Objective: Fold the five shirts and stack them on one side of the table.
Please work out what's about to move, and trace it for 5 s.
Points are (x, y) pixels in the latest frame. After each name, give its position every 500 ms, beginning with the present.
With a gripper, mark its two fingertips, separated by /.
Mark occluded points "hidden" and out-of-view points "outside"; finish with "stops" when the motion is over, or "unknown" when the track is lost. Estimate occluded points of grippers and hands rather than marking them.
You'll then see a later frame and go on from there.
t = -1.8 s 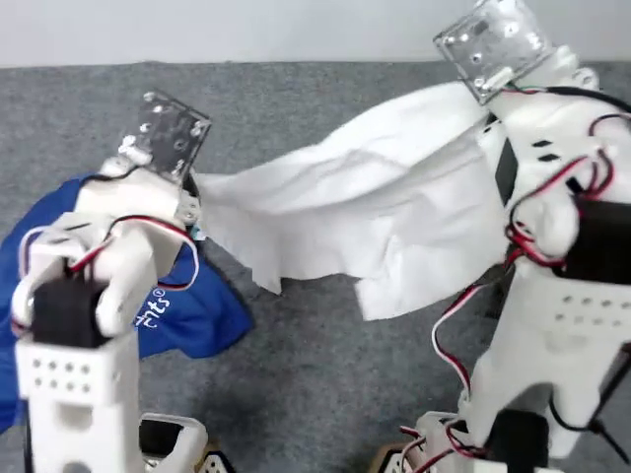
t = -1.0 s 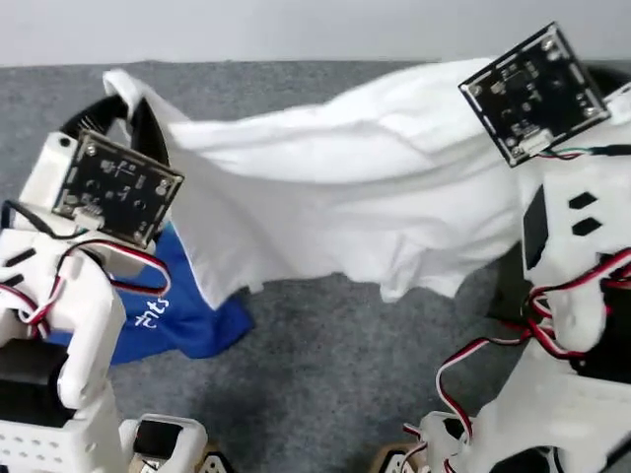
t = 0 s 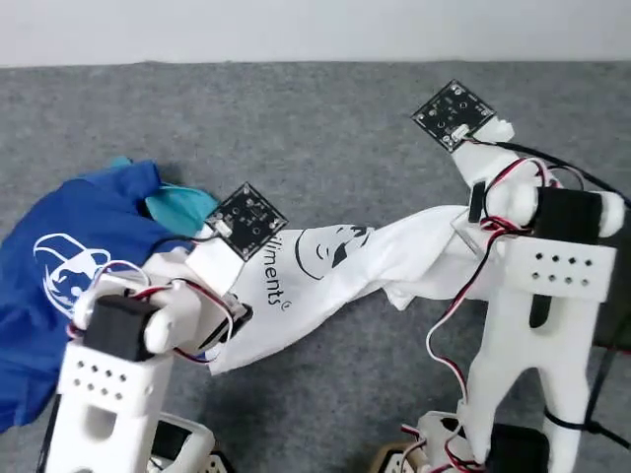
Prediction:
white printed T-shirt: (345, 271) (343, 271) (342, 271) (340, 271) (344, 266) (340, 272) (332, 285) (329, 293) stops
left gripper: (202, 305)/(240, 317) (212, 320)/(240, 331) (223, 335)/(240, 344) (233, 350)/(241, 358) (195, 281)/(203, 287) (179, 260)/(187, 265) (177, 271)/(184, 276) (175, 278)/(182, 283) stops
right gripper: (483, 229)/(474, 235) (483, 229)/(474, 235) (483, 229)/(474, 235) (483, 229)/(474, 235) (485, 233)/(475, 239) (462, 249)/(446, 259) (423, 273)/(396, 289) (398, 284)/(366, 303) (396, 276)/(364, 293) (388, 288)/(370, 297) (389, 281)/(380, 287)

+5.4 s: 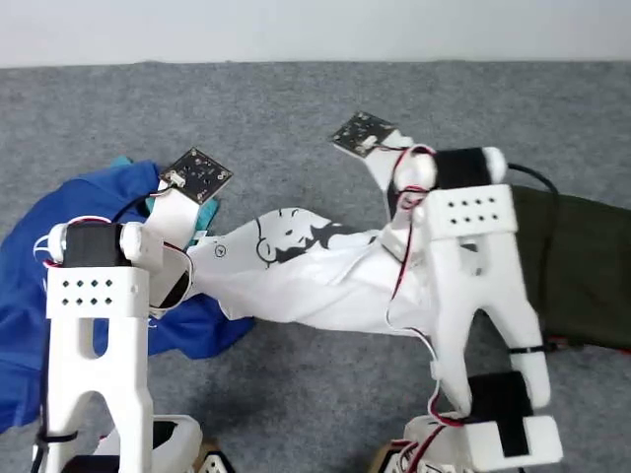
white printed T-shirt: (330, 276) (337, 244) (343, 212) (350, 179) (345, 185) (377, 229) (363, 234) (391, 264) (368, 258) (337, 257) (325, 259)
left gripper: (175, 278)/(182, 283) (164, 220)/(174, 225) (152, 162)/(165, 167) (141, 103)/(156, 108) (22, 24)/(44, 67) (104, 97)/(114, 132) (82, 129)/(90, 170) (162, 158)/(168, 180) (192, 182)/(198, 192) (191, 140)/(198, 146) (178, 129)/(191, 135)
right gripper: (403, 241)/(394, 247) (468, 175)/(455, 185) (533, 108)/(515, 122) (597, 41)/(575, 59) (629, 44)/(629, 84) (629, 39)/(629, 84) (629, 95)/(629, 138) (629, 40)/(615, 72) (535, 58)/(522, 71) (519, 94)/(492, 103) (523, 132)/(485, 143)

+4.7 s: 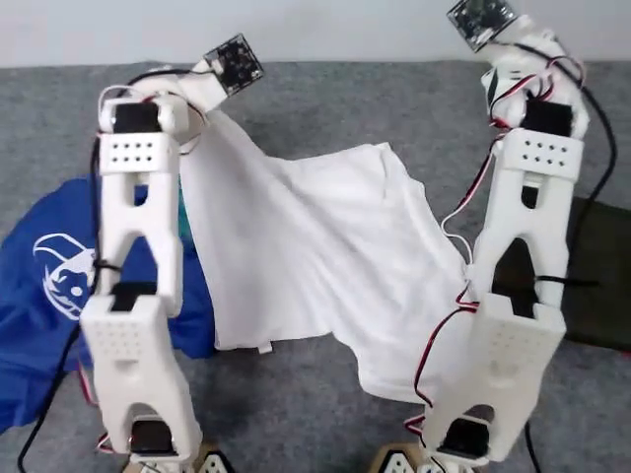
blue printed T-shirt: (91, 290) (91, 290) (91, 290) (91, 290) (90, 290) (68, 295) stops
teal shirt: (158, 215) (158, 215) (158, 215) (158, 215) (156, 217) (124, 225) (122, 226) stops
left gripper: (189, 116)/(197, 122) (171, 137)/(187, 143) (156, 178)/(186, 187) (143, 232)/(191, 246) (114, 250)/(162, 270) (39, 281)/(69, 292) (46, 269)/(78, 278) (74, 269)/(105, 284) (137, 287)/(158, 320) (200, 306)/(211, 356) (227, 329)/(233, 366)
right gripper: (524, 107)/(488, 117) (522, 148)/(482, 159) (521, 170)/(481, 182) (520, 180)/(481, 192) (522, 179)/(481, 191) (504, 182)/(465, 193) (491, 230)/(451, 243) (489, 265)/(448, 278) (502, 279)/(462, 290) (516, 293)/(477, 302) (522, 299)/(482, 306)

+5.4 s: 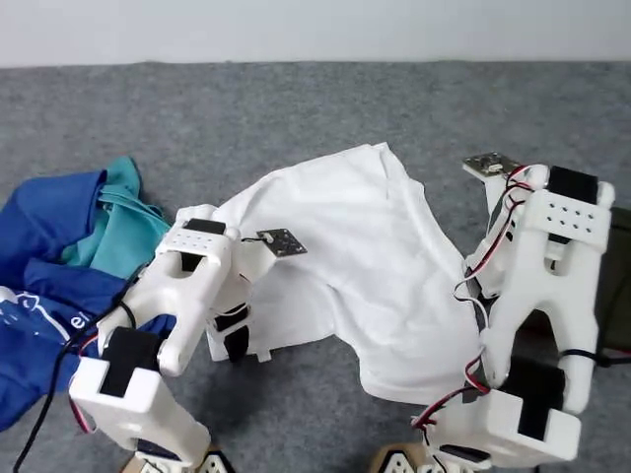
white printed T-shirt: (333, 266) (332, 260) (331, 254) (330, 251) (330, 251) (329, 246) (327, 222) (326, 198) (350, 205) (360, 264) (365, 264)
left gripper: (231, 351)/(236, 361) (206, 313)/(212, 321) (182, 275)/(189, 282) (173, 260)/(179, 266) (173, 260)/(179, 266) (172, 252)/(179, 258) (168, 212)/(177, 218) (165, 171)/(175, 177) (131, 128)/(148, 136) (81, 135)/(101, 157) (72, 176)/(90, 199)
right gripper: (522, 299)/(482, 306) (474, 320)/(439, 335) (427, 342)/(395, 363) (394, 359)/(366, 382) (382, 375)/(366, 392) (382, 360)/(373, 367) (421, 279)/(412, 287) (460, 198)/(450, 207) (565, 93)/(542, 113) (629, 109)/(622, 141) (629, 188)/(629, 226)

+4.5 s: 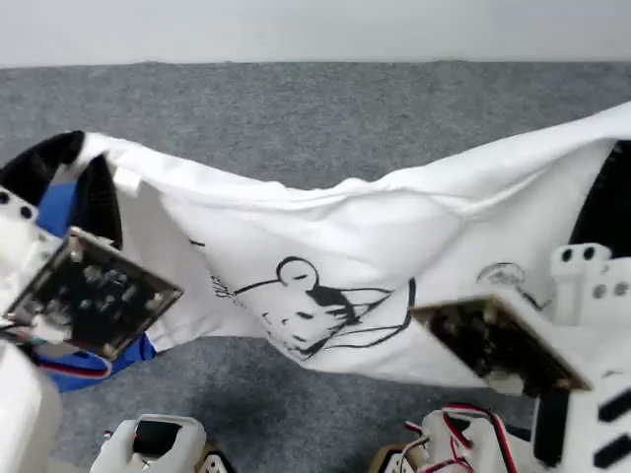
white printed T-shirt: (360, 264) (365, 264) (350, 291) (330, 236) (330, 199) (330, 197) (330, 244) (330, 256) stops
left gripper: (81, 135)/(101, 157) (72, 176)/(90, 199) (127, 155)/(135, 174) (167, 101)/(175, 113) (176, 64)/(186, 77) (178, 78)/(187, 89) (201, 171)/(208, 179) (189, 235)/(197, 240) (185, 232)/(193, 238) (181, 229)/(190, 235) (176, 224)/(190, 232)
right gripper: (629, 109)/(622, 141) (629, 188)/(629, 226) (577, 135)/(553, 159) (500, 99)/(486, 117) (487, 46)/(473, 65) (483, 46)/(470, 65) (470, 182)/(461, 192) (452, 274)/(443, 282) (448, 266)/(431, 276) (444, 258)/(419, 270) (446, 242)/(412, 256)

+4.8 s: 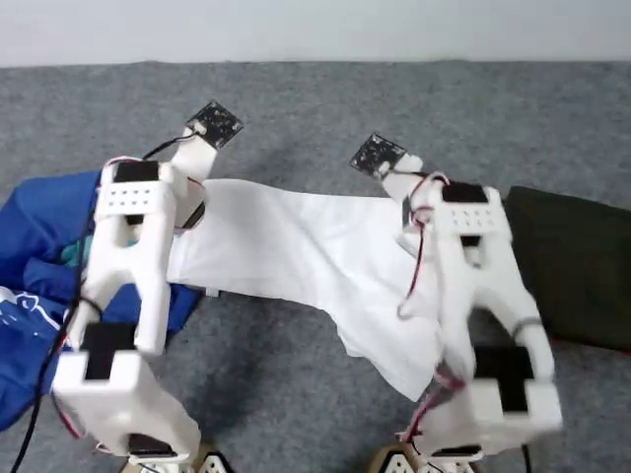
white printed T-shirt: (325, 263) (330, 255) (333, 248) (333, 248) (333, 248) (333, 248) (333, 246) (330, 236) (325, 233) stops
left gripper: (178, 228)/(189, 234) (172, 219)/(191, 229) (184, 218)/(208, 231) (271, 242)/(288, 261) (357, 266)/(368, 291) (395, 292)/(398, 323) (415, 321)/(414, 330) (417, 282)/(415, 291) (380, 251)/(381, 259) (339, 220)/(354, 232) (324, 200)/(349, 216)
right gripper: (443, 251)/(410, 266) (450, 227)/(416, 240) (470, 209)/(436, 220) (543, 213)/(518, 220) (616, 218)/(600, 221) (629, 251)/(625, 249) (629, 287)/(629, 282) stops

